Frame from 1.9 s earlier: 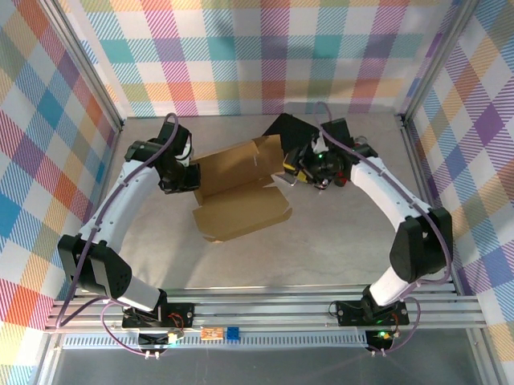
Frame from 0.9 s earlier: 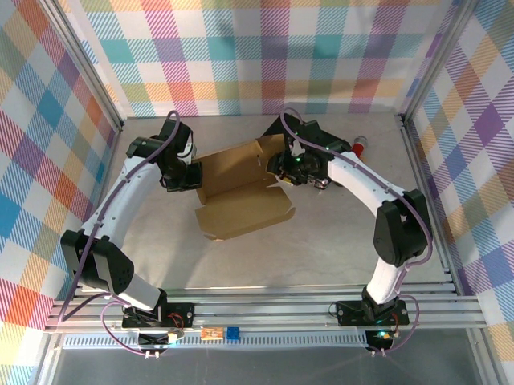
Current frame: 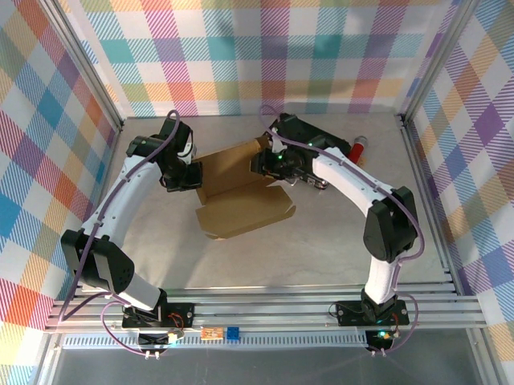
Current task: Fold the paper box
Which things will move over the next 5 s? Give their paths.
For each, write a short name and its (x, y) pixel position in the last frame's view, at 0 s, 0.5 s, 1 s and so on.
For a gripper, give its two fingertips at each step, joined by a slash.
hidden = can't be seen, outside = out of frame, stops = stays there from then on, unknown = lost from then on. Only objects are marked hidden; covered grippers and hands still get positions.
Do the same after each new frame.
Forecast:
brown cardboard box: (242, 189) (243, 189) (245, 186) (245, 184) (243, 187) (240, 192) (237, 196) (233, 200) (229, 205) (246, 186) (249, 185)
robot's right gripper: (253, 170)/(262, 173) (261, 164)/(271, 166) (282, 174)/(292, 177) (265, 174)/(275, 177) (260, 174)/(269, 175) (262, 181)/(264, 180) (259, 183)/(259, 183) (254, 190)/(254, 190) (250, 200)/(250, 200) (248, 161)/(262, 152) (289, 162)/(305, 159)

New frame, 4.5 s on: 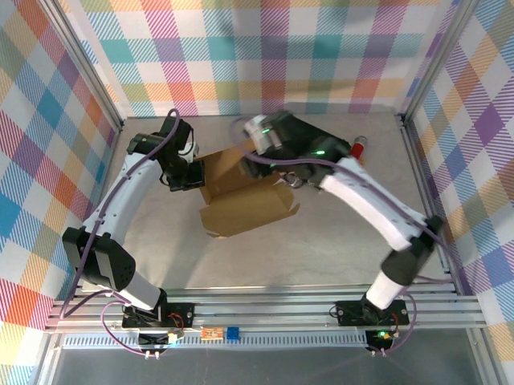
brown cardboard box: (246, 186) (249, 185) (252, 183) (252, 182) (253, 183) (256, 184) (259, 187) stops
robot's left gripper: (201, 186)/(201, 186) (204, 185)/(205, 185) (205, 184)/(206, 184) (206, 185)/(207, 185) (206, 185)/(206, 185) (212, 185)/(213, 185) (222, 187)/(222, 187) stops
robot's right gripper: (246, 163)/(260, 154) (290, 162)/(305, 158) (285, 153)/(293, 151) (284, 157)/(286, 156) (269, 163)/(270, 163) (287, 122)/(302, 119) (323, 142)/(324, 147) (303, 156)/(303, 159) (295, 162)/(297, 165) (287, 162)/(293, 162) (282, 164)/(290, 163)

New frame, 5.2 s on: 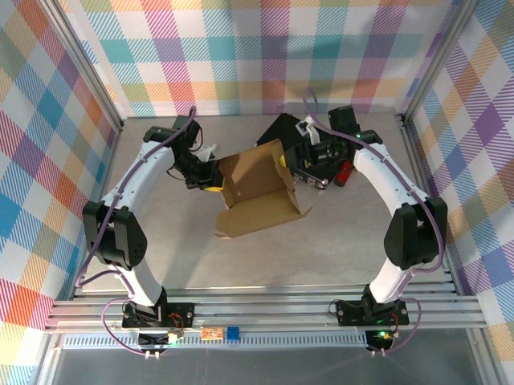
brown cardboard box: (258, 190) (260, 191) (258, 192) (256, 193) (254, 194) (253, 194) (252, 192) (255, 188) (257, 184) (264, 180) (271, 176)
robot's left gripper: (223, 189)/(223, 189) (221, 188)/(222, 188) (221, 186)/(222, 186) (222, 184)/(222, 184) (224, 183)/(224, 183) (224, 182)/(224, 182) (223, 182)/(224, 182) (223, 183)/(223, 182) (223, 182)/(223, 182) (227, 181)/(227, 181) (230, 181)/(230, 181)
robot's right gripper: (280, 163)/(288, 163) (282, 163)/(288, 162) (281, 164)/(288, 164) (285, 169)/(291, 169) (284, 172)/(292, 171) (281, 173)/(291, 170) (278, 171)/(291, 166) (277, 168)/(288, 164) (279, 163)/(287, 160) (286, 157)/(290, 156) (290, 155)/(290, 154)

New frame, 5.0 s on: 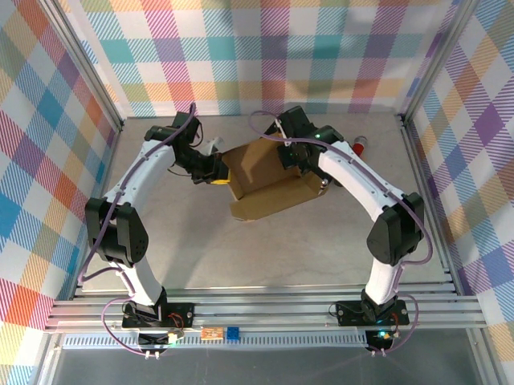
robot's right gripper: (290, 155)/(290, 154) (290, 154)/(290, 153) (291, 154)/(292, 154) (290, 156)/(293, 155) (291, 155)/(292, 154) (295, 150)/(296, 150) (298, 149)/(299, 149) (293, 151)/(298, 149) (290, 148)/(296, 147) (297, 145)/(298, 145) (299, 145)/(300, 144)

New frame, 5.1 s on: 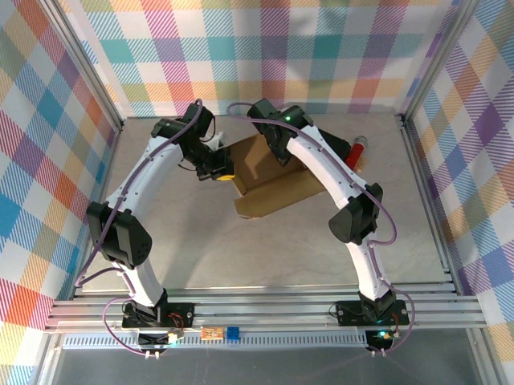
brown cardboard box: (275, 174) (274, 174) (273, 175) (271, 175) (259, 189) (255, 206) (253, 207) (251, 204) (249, 203) (244, 205) (240, 209)
robot's left gripper: (232, 176)/(232, 176) (230, 178)/(231, 178) (231, 177)/(231, 177) (229, 177)/(229, 177) (224, 188)/(224, 188) (222, 207)/(222, 207) (221, 210)/(223, 209) (222, 207)/(227, 205) (223, 203)/(223, 203) (215, 196)/(215, 196) (210, 198)/(214, 197)
robot's right gripper: (298, 145)/(299, 145) (286, 142)/(302, 138) (289, 143)/(300, 140) (293, 143)/(294, 143) (289, 161)/(290, 161) (281, 181)/(282, 180) (280, 186)/(281, 185) (280, 186)/(280, 186) (279, 185)/(280, 185) (276, 181)/(277, 181) (273, 183)/(274, 183)

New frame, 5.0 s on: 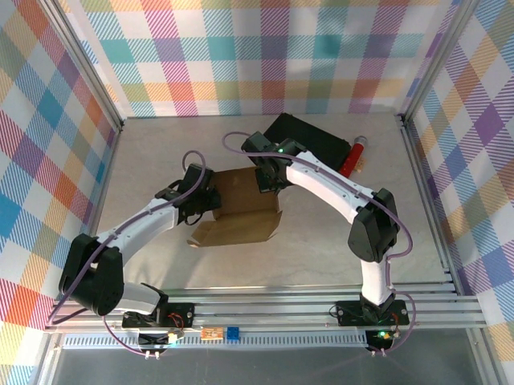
brown cardboard box: (240, 209) (239, 204) (238, 204) (234, 203) (230, 203) (235, 205) (240, 208) (243, 207) (246, 204) (249, 203) (245, 200)
robot's left gripper: (211, 198)/(214, 197) (209, 196)/(216, 194) (211, 195)/(213, 195) (202, 191)/(203, 191) (200, 188)/(201, 188) (200, 197)/(212, 197) (203, 202)/(216, 201) (201, 196)/(209, 195) (209, 198)/(210, 198) (195, 198)/(211, 196) (210, 200)/(223, 198)

